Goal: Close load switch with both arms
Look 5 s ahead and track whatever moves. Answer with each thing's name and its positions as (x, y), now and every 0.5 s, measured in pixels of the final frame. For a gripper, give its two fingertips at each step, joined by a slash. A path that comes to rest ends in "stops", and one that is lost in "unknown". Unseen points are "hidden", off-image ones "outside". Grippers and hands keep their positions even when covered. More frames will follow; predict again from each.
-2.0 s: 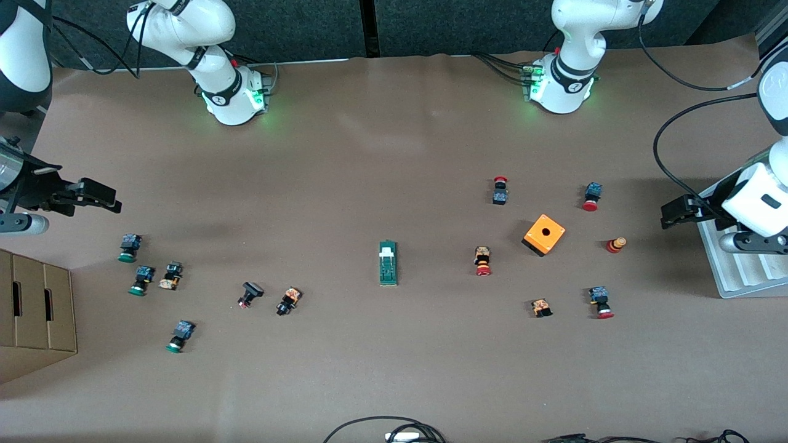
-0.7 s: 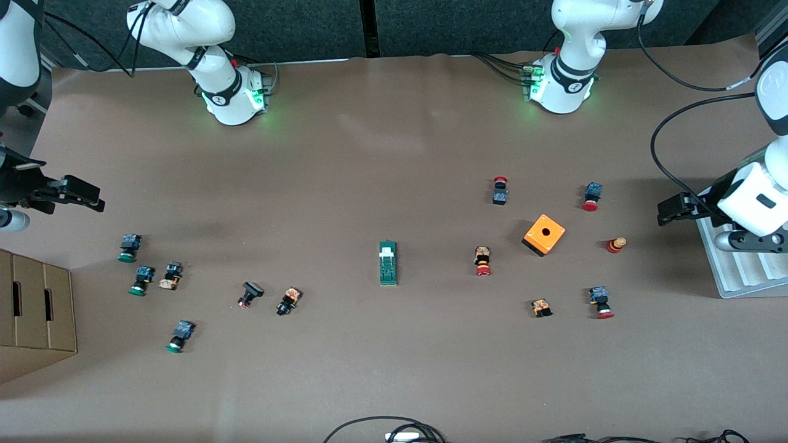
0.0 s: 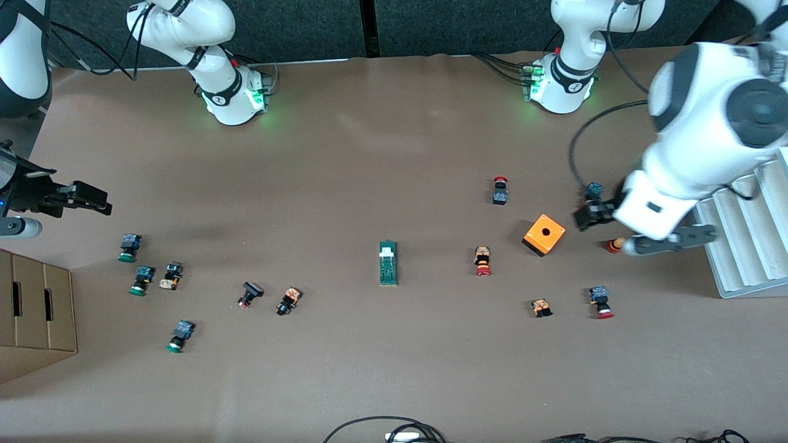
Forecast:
robot's left gripper: (579, 228)/(624, 219) (503, 236)/(546, 228) (446, 243)/(486, 234) (412, 237)/(449, 228) (413, 262)/(449, 252) (386, 259)/(421, 251) (377, 257)/(410, 252) (373, 250)/(404, 246) (378, 256)/(409, 251) (375, 254)/(405, 249) (375, 254)/(403, 249)

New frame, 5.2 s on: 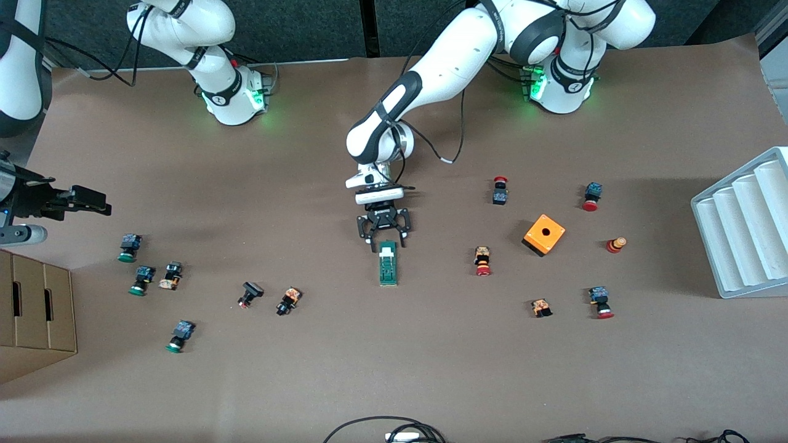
robot's right gripper: (65, 216)/(108, 211) (79, 219)/(121, 211) (120, 236)/(158, 223) (162, 254)/(196, 233) (195, 263)/(225, 234) (224, 270)/(247, 237) (263, 283)/(278, 247) (288, 290)/(301, 254) (320, 283)/(328, 248) (334, 280)/(340, 247) (352, 277)/(357, 245)

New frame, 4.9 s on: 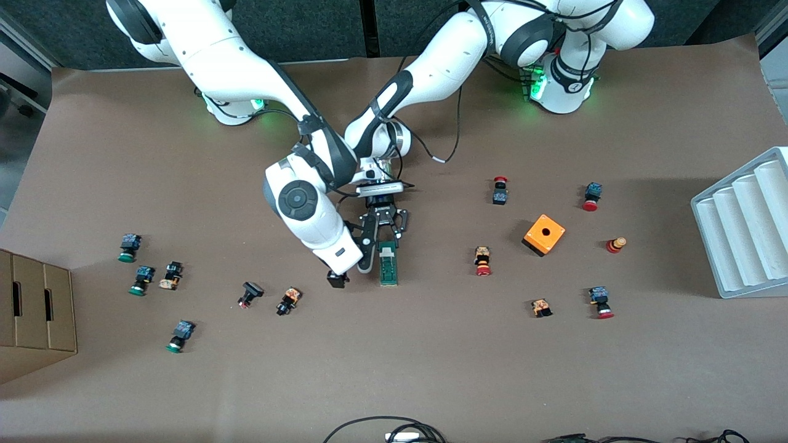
robot's right gripper: (346, 279)/(352, 246) (362, 273)/(367, 241) (372, 270)/(378, 240) (376, 273)/(382, 243) (377, 275)/(383, 245) (379, 275)/(385, 246) (379, 277)/(385, 248) (380, 277)/(385, 249) stops

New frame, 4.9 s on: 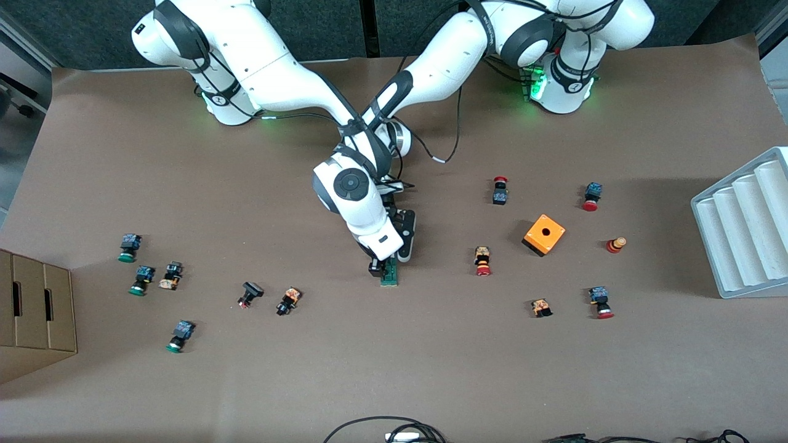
robot's right gripper: (385, 273)/(389, 250) (385, 275)/(390, 252) (385, 277)/(389, 255) (384, 279)/(389, 256) (384, 281)/(389, 258) (384, 282)/(388, 260) (383, 285)/(388, 262) (384, 287)/(389, 264) (382, 291)/(388, 268) (385, 297)/(391, 274) (384, 303)/(390, 280)

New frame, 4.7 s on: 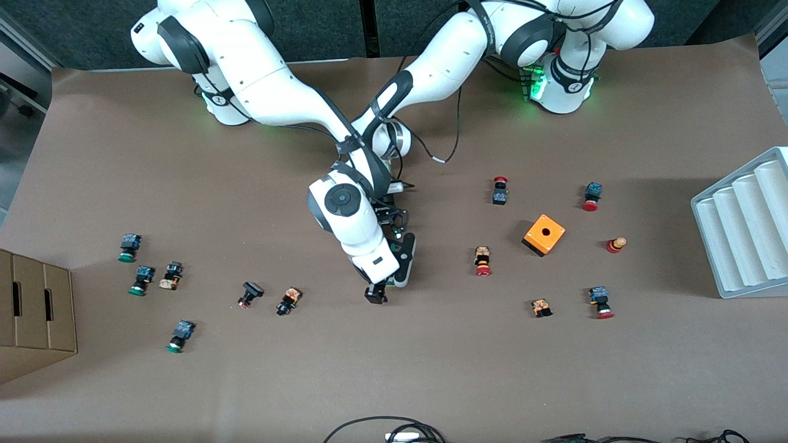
robot's right gripper: (384, 300)/(390, 277) (385, 304)/(391, 281) (387, 306)/(392, 283) (388, 307)/(394, 283) (388, 307)/(398, 277) (374, 299)/(389, 266) (348, 288)/(370, 255) (296, 279)/(324, 246) (237, 257)/(274, 231) (129, 258)/(172, 250) (98, 239)/(141, 234)

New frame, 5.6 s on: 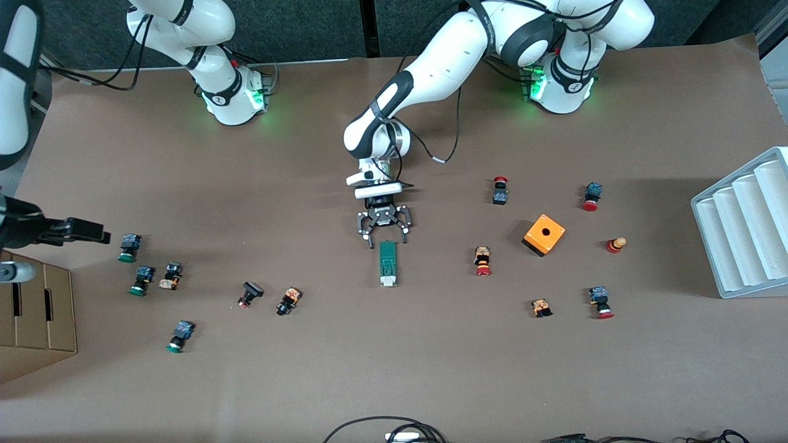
robot's left gripper: (373, 250)/(404, 245) (370, 247)/(401, 237) (367, 233)/(397, 224) (371, 226)/(401, 221) (375, 223)/(408, 222) (394, 227)/(429, 233) (409, 233)/(445, 246) (433, 227)/(470, 244) (468, 234)/(510, 250) (517, 237)/(564, 252) (565, 241)/(617, 254)
robot's right gripper: (67, 240)/(110, 239) (46, 252)/(89, 253) (74, 256)/(117, 253) (74, 244)/(116, 242) (80, 221)/(123, 216) (73, 204)/(117, 198) (71, 203)/(115, 198) (58, 203)/(105, 196) (61, 200)/(107, 199) (66, 201)/(112, 200) (68, 201)/(113, 201)

